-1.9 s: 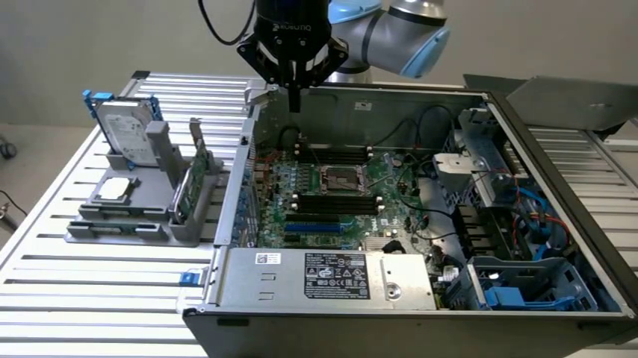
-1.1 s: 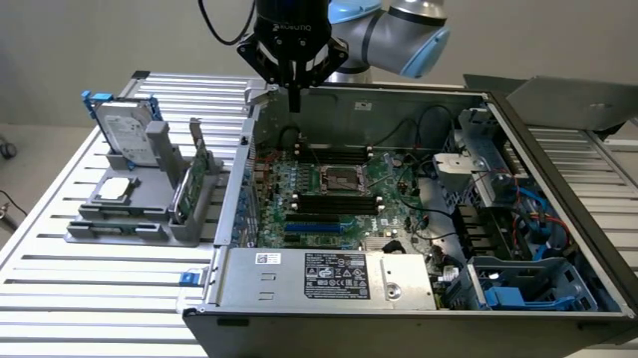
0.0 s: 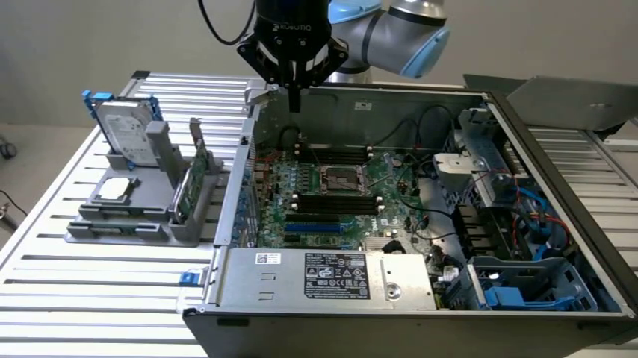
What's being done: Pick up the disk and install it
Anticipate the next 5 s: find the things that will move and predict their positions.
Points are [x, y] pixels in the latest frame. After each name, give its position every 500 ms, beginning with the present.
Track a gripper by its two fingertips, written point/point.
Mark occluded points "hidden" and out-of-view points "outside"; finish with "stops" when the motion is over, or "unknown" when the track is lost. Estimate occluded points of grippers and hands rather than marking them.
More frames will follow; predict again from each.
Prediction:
gripper: [300, 114]/[299, 114] [300, 114]/[299, 114] [300, 114]/[299, 114] [300, 114]/[299, 114] [300, 114]/[299, 114] [300, 114]/[299, 114] [300, 114]/[299, 114] [300, 114]/[299, 114] [300, 114]/[299, 114] [294, 114]/[293, 114] [277, 112]/[276, 112]

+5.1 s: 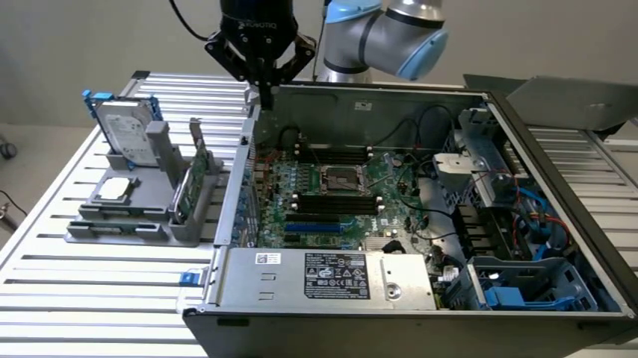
gripper: [274, 112]/[273, 112] [257, 109]/[257, 109] [242, 105]/[241, 105] [227, 100]/[227, 100] [212, 96]/[212, 96] [197, 92]/[196, 92] [182, 89]/[182, 89] [167, 87]/[167, 87] [152, 84]/[152, 84] [138, 83]/[137, 83] [124, 83]/[123, 83]

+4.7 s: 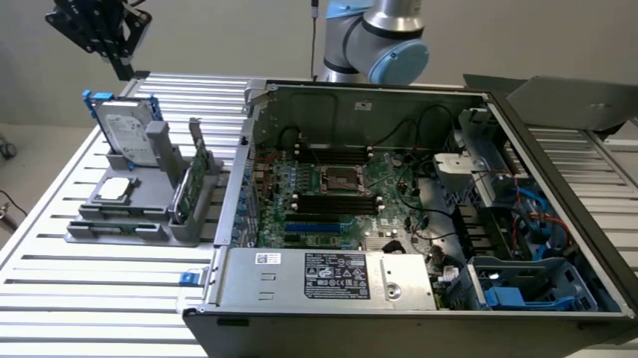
gripper: [132, 83]/[132, 83] [118, 83]/[118, 83] [106, 81]/[105, 81] [102, 77]/[102, 77] [100, 73]/[100, 73] stops

